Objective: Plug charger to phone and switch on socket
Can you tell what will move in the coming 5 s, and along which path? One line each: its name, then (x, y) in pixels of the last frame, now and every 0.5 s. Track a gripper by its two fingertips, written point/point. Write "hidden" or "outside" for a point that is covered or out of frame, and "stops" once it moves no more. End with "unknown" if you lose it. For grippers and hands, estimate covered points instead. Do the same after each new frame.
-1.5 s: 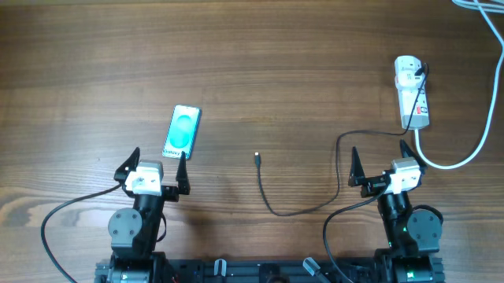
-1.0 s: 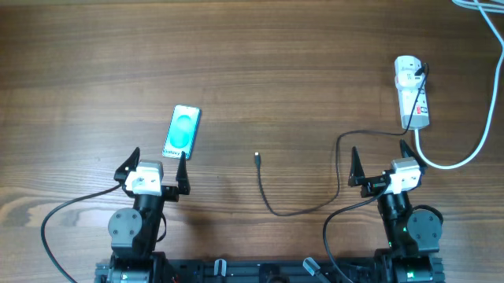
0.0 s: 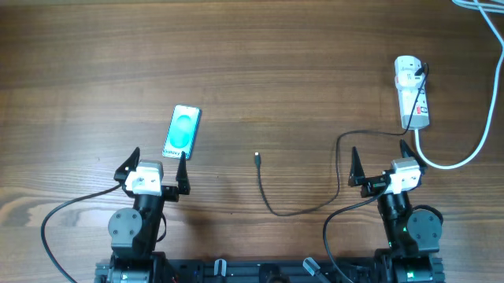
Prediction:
robot's left gripper: (140, 148)/(183, 153) (140, 148)/(183, 153) (140, 148)/(183, 153) (140, 148)/(183, 153) (140, 148)/(183, 153) (140, 148)/(183, 153) (138, 149)/(181, 153) (138, 149)/(181, 152) (138, 149)/(181, 152) (142, 157)/(179, 152) (141, 110)/(184, 98)

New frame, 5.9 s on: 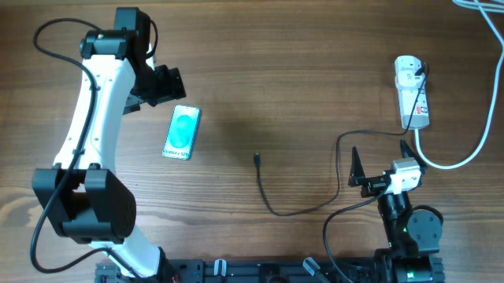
phone with turquoise screen: (182, 132) (182, 132) (183, 133) (194, 140) (203, 146) (212, 153) (216, 156) stops
robot's left gripper: (143, 106)/(179, 96) (164, 118)/(198, 117) (169, 136)/(200, 135) (182, 146)/(216, 139) (185, 151)/(210, 143) (205, 163)/(238, 161) (206, 162)/(241, 160) (205, 162)/(241, 160) (204, 168)/(236, 166) (207, 172)/(241, 170) (209, 171)/(238, 167)

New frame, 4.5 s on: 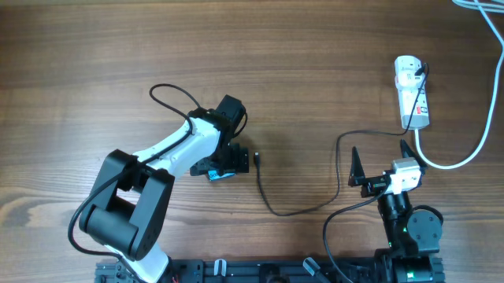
phone with turquoise screen: (217, 155) (218, 154) (220, 153) (222, 153) (225, 150) (226, 151) (226, 151) (226, 151) (227, 150) (243, 148) (249, 148)
robot's left gripper: (207, 172)/(241, 170) (209, 171)/(238, 167) (211, 174)/(236, 172) (211, 165)/(236, 164) (211, 167)/(244, 162) (200, 131)/(235, 120) (209, 134)/(243, 123) (210, 152)/(244, 141) (217, 152)/(242, 145) (235, 154)/(255, 143) (245, 151)/(266, 141)
robot's right gripper: (355, 148)/(399, 141) (355, 148)/(399, 141) (348, 150)/(382, 144) (321, 162)/(343, 158) (324, 161)/(343, 167) (323, 157)/(351, 164) (319, 147)/(349, 153) (319, 148)/(349, 154) (317, 148)/(347, 155) (261, 161)/(287, 157) (257, 157)/(258, 157)

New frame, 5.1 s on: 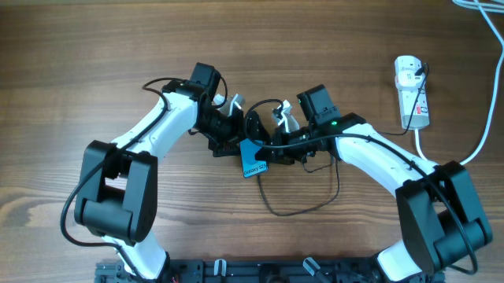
phone with turquoise screen: (250, 148) (241, 117) (239, 105) (252, 162) (261, 145) (269, 148) (272, 141) (273, 137) (274, 133) stops
robot's left gripper: (244, 151)/(270, 139) (247, 109)/(256, 101) (244, 99)/(244, 99) (257, 158)/(257, 158) (262, 141)/(263, 140) (270, 147)/(270, 147) (272, 137)/(273, 137) (273, 129)/(273, 128) stops
robot's right gripper: (257, 157)/(258, 158) (249, 128)/(249, 128) (248, 121)/(248, 122) (285, 128)/(305, 143) (288, 113)/(313, 125) stops

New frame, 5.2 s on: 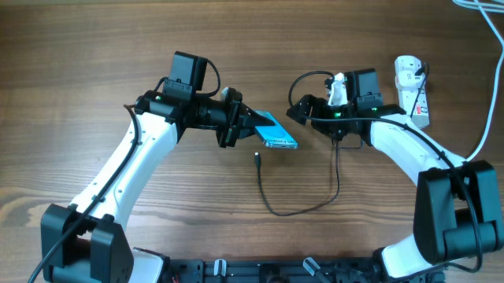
phone with turquoise screen: (274, 130) (257, 141) (218, 135) (186, 131) (164, 130) (169, 120) (170, 119) (170, 119) (172, 112) (168, 101) (151, 103)
black charger cable: (338, 156) (338, 156) (338, 156) (338, 156) (338, 156) (340, 157) (340, 157) (340, 157) (335, 154) (324, 147) (317, 141)
robot's left gripper: (272, 126)/(272, 125) (258, 137)/(258, 136) (242, 137)/(242, 137) (167, 126)/(167, 126) (162, 127)/(162, 127) (169, 115)/(169, 114) (170, 114)/(171, 114) (170, 114)/(171, 114) (170, 114)/(171, 114) (180, 88)/(180, 88) (139, 99)/(139, 99)
robot's right gripper: (289, 113)/(313, 125) (289, 113)/(313, 124) (295, 105)/(315, 130) (263, 157)/(270, 158) (257, 165)/(263, 164) (274, 152)/(275, 152) (246, 173)/(260, 171) (262, 177)/(275, 175) (267, 175)/(268, 175) (235, 170)/(235, 170) (221, 147)/(238, 142)

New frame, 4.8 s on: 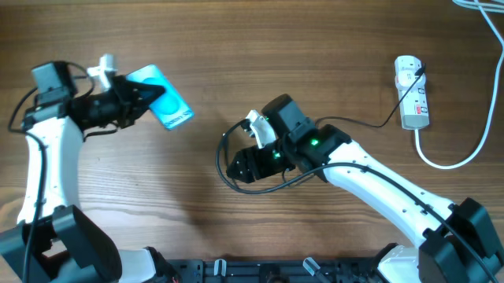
phone with turquoise screen: (160, 97) (138, 112) (138, 112) (138, 110) (139, 108) (139, 108) (137, 100) (186, 107) (212, 111) (218, 107) (217, 110)
black charger cable: (317, 140) (317, 142) (335, 155) (336, 156) (338, 156) (337, 158) (335, 158) (326, 155) (325, 150) stops
robot's left gripper: (166, 90)/(166, 90) (138, 107)/(138, 106) (138, 108)/(138, 106) (137, 109)/(137, 108) (141, 102)/(141, 101) (141, 102)/(141, 101) (140, 92)/(140, 92) (193, 97)/(193, 97) (216, 106)/(216, 106) (224, 99)/(224, 99) (223, 101)/(224, 101)
robot's right gripper: (229, 173)/(247, 166) (219, 170)/(226, 167) (267, 205)/(280, 199) (255, 165)/(276, 158) (265, 185)/(276, 183) (265, 188)/(269, 187) (264, 191)/(264, 191) (233, 181)/(234, 181) (237, 167)/(237, 167) (231, 165)/(232, 165) (235, 161)/(235, 161)

